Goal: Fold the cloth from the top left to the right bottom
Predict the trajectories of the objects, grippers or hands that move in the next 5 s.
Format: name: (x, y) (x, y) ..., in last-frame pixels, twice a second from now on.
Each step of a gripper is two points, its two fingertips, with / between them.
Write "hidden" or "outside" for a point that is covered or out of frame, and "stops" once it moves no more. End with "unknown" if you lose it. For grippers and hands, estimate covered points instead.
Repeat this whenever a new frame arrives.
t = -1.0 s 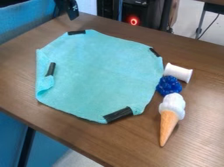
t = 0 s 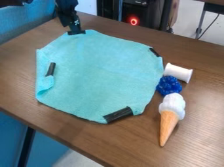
turquoise cloth with black tape: (98, 75) (98, 75) (98, 75) (99, 75) (99, 76) (99, 77) (99, 78) (100, 81) (102, 83) (104, 85) (105, 86)
black robot gripper: (76, 33)/(65, 26) (76, 35)/(69, 30) (77, 34)/(73, 33) (79, 34)/(76, 33) (87, 35)/(84, 34) (93, 39)/(89, 37) (96, 43)/(92, 42) (103, 55)/(99, 54) (113, 66)/(107, 64) (121, 78)/(113, 75) (118, 93)/(108, 86)

